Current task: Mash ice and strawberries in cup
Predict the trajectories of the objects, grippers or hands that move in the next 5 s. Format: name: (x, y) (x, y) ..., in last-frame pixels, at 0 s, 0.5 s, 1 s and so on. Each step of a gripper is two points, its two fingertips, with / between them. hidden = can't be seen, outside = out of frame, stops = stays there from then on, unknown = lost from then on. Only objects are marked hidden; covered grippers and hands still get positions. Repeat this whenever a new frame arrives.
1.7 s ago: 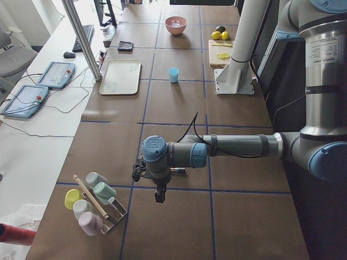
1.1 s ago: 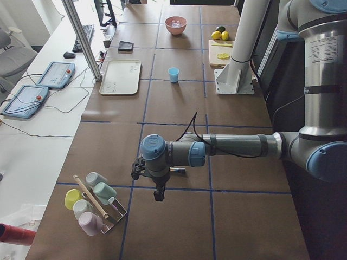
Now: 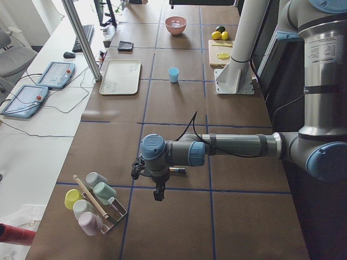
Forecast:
robot's right gripper: (171, 12)/(170, 7) (172, 19)/(171, 15) (174, 23)/(172, 19) (175, 26)/(173, 22) (175, 27)/(173, 23) (175, 28)/(174, 24) stops

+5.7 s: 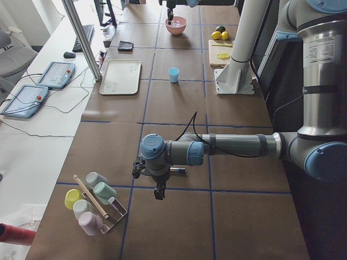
clear ice cube: (169, 24) (168, 36) (169, 43) (169, 49) (170, 54) (171, 60) (171, 66) (172, 70) (172, 70) hidden hidden
robot's right gripper: (169, 26)/(168, 25) (167, 39)/(166, 38) (168, 51)/(168, 50) (169, 54)/(169, 52) (169, 54)/(169, 53) (173, 59)/(173, 57) (173, 68)/(173, 66) (170, 73)/(170, 71) (171, 72)/(170, 70) (172, 70)/(171, 68) (172, 71)/(172, 67)

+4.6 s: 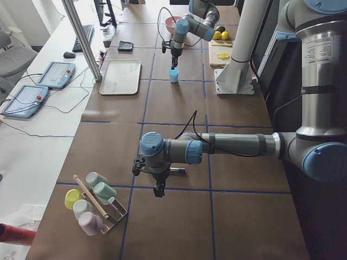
robot's right gripper: (172, 70)/(171, 68) (173, 71)/(172, 66) (171, 67)/(171, 61) (169, 49)/(167, 43) (169, 34)/(167, 27) (170, 23)/(167, 16) (173, 22)/(170, 17) (175, 23)/(173, 18) (176, 24)/(174, 19) (177, 26)/(175, 21) (179, 27)/(176, 22)

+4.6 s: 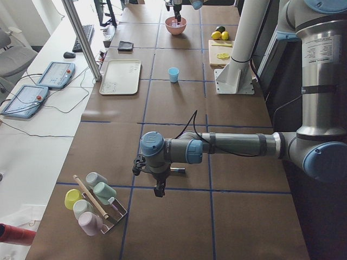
clear ice cube: (179, 24) (179, 24) (179, 24) (179, 24) (178, 21) (176, 18) (173, 32) (170, 46) (167, 60) (170, 66) (175, 71)
robot's right gripper: (178, 26)/(175, 21) (179, 27)/(176, 22) (179, 27)/(177, 22) (178, 26)/(177, 24) (178, 24)/(177, 22) (173, 21)/(172, 20) (167, 30)/(167, 29) (166, 45)/(166, 43) (166, 61)/(166, 60) (170, 70)/(171, 68) (174, 72)/(174, 70)

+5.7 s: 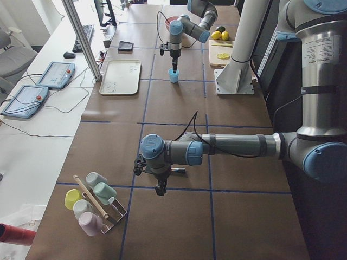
clear ice cube: hidden hidden (175, 24) (175, 24) (175, 24) (175, 24) (175, 24) (174, 24) (174, 24) (171, 26) (168, 27)
robot's right gripper: (174, 73)/(174, 67) (170, 69)/(171, 62) (164, 49)/(164, 42) (166, 29)/(164, 23) (172, 24)/(169, 19) (173, 26)/(171, 21) (174, 26)/(171, 22) (174, 26)/(172, 22) (173, 26)/(172, 24) (173, 25)/(172, 24) (168, 21)/(167, 19)

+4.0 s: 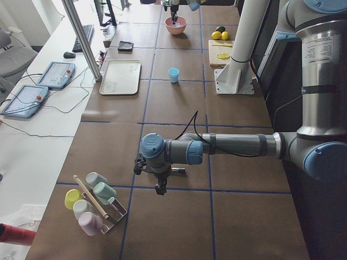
clear ice cube: (174, 24) (171, 26) (168, 27) (164, 29) (169, 47) (172, 60) hidden hidden hidden hidden hidden
robot's left gripper: (164, 191)/(169, 173) (164, 191)/(169, 173) (164, 191)/(169, 172) (164, 191)/(169, 172) (164, 190)/(169, 172) (163, 190)/(168, 171) (163, 189)/(168, 171) (163, 190)/(168, 171) (163, 190)/(168, 171) (163, 188)/(168, 170) (157, 184)/(163, 166)
robot's right gripper: (173, 26)/(172, 24) (173, 25)/(172, 23) (167, 21)/(167, 20) (164, 31)/(163, 30) (167, 50)/(167, 48) (172, 65)/(172, 63) (173, 70)/(173, 68) (173, 70)/(173, 67) (172, 70)/(173, 62) (162, 57)/(163, 50) (154, 34)/(152, 28)

